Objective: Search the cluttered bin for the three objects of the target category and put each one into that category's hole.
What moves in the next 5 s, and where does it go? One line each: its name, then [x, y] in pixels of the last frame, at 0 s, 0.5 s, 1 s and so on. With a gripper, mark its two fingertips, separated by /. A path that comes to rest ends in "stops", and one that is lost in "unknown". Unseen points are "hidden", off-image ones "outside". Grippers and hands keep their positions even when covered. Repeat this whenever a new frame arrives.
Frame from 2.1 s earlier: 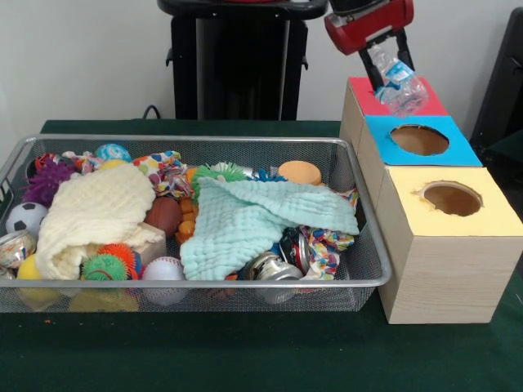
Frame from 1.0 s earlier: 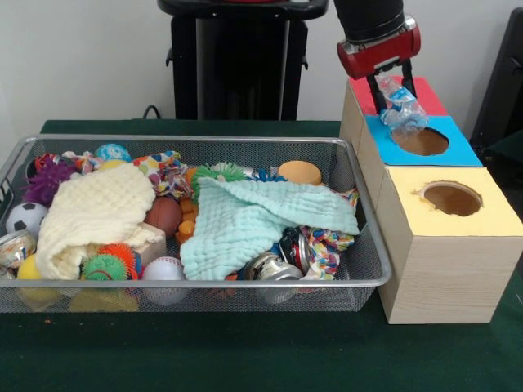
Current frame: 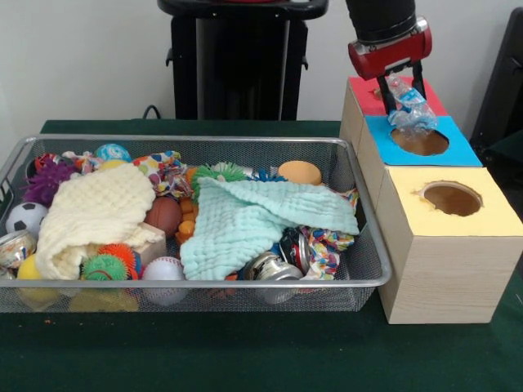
crushed clear plastic bottle: [411, 108] [423, 114] [421, 114] [416, 116] [405, 118] [406, 118] [408, 118] [410, 118] [418, 118] [424, 119] [418, 121]
gripper: [413, 105]/[396, 112] [425, 109]/[407, 115] [429, 111]/[402, 120] [421, 114]/[394, 122] [412, 115]/[384, 123] [412, 117]/[385, 124] [415, 117]/[387, 124] [418, 118]/[390, 125] [431, 121]/[402, 128] [439, 121]/[408, 128] [431, 123]/[400, 129]

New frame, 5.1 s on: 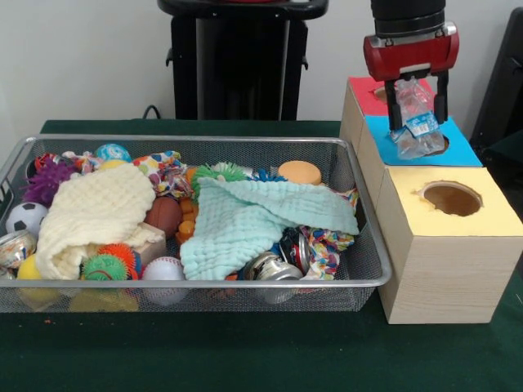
gripper: [429, 123]/[398, 129] [420, 124]/[389, 129] [424, 123]/[393, 127] [426, 119]/[395, 124] [422, 117]/[392, 122] [422, 116]/[392, 121] [424, 117]/[394, 121] [431, 110]/[400, 115] [436, 94]/[405, 99] [439, 80]/[408, 86] [435, 60]/[403, 67]

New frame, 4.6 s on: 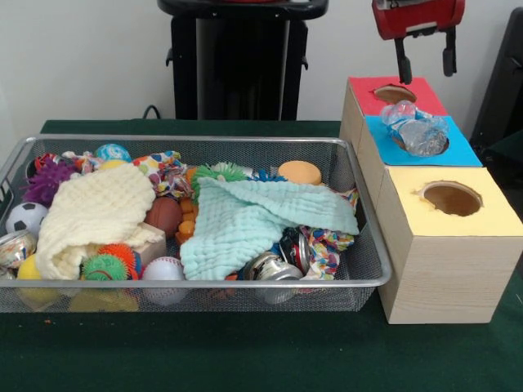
gripper: [439, 76]/[408, 83] [433, 58]/[401, 65] [411, 63]/[380, 69] [392, 68]/[360, 73] [378, 75]/[368, 76] [386, 80]/[386, 80] [392, 89]/[392, 89] [391, 104]/[391, 104] [391, 113]/[391, 113] [400, 114]/[400, 114] [421, 111]/[421, 111]

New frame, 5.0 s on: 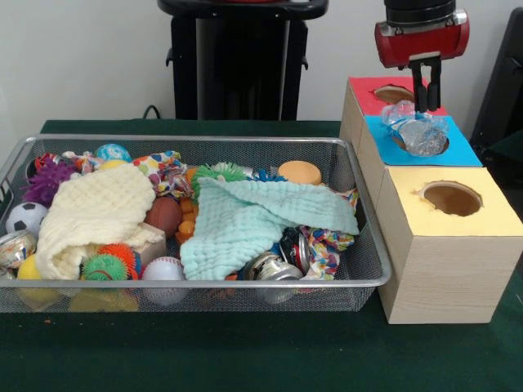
crushed clear plastic bottle: [415, 128] [415, 128] [416, 130] [417, 133] [418, 138] [419, 143] [433, 161] [436, 167] [436, 172] [436, 172] [443, 168]
gripper: [423, 111]/[423, 111] [427, 115]/[427, 115] [423, 123]/[423, 123] [422, 126]/[422, 126] [425, 136]/[425, 136] [429, 146]/[429, 146] [444, 173]/[444, 173] [445, 183]/[445, 183] [431, 195]/[431, 195] [431, 194]/[431, 194] [424, 189]/[424, 189]

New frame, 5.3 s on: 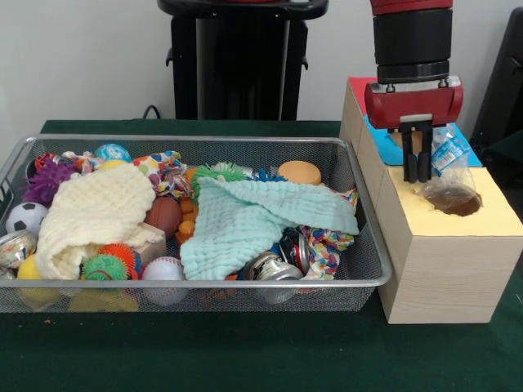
crushed clear plastic bottle: [448, 166] [454, 177] stops
gripper: [413, 181]/[413, 181] [401, 171]/[401, 171] [400, 171]/[400, 171] [415, 166]/[392, 168] [404, 156]/[374, 159] [397, 141]/[368, 144] [397, 106]/[368, 109] [399, 91]/[369, 94] [416, 98]/[386, 101] [459, 113]/[427, 116] [496, 117]/[460, 120]

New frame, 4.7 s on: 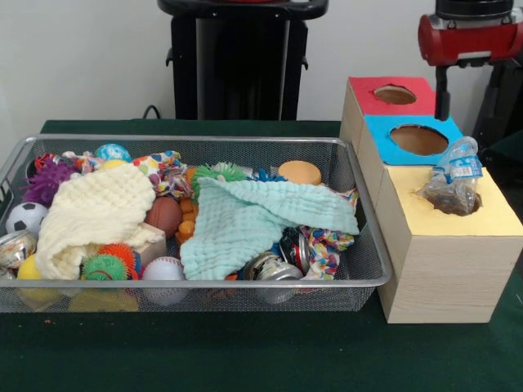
gripper: [481, 116]/[447, 119] [494, 119]/[458, 121] [481, 130]/[443, 131] [463, 148]/[427, 148] [458, 154]/[422, 154] [465, 154]/[428, 154] [465, 156]/[429, 156] [463, 169]/[427, 169] [467, 184]/[431, 184] [458, 187]/[443, 187] [450, 188]/[450, 188]

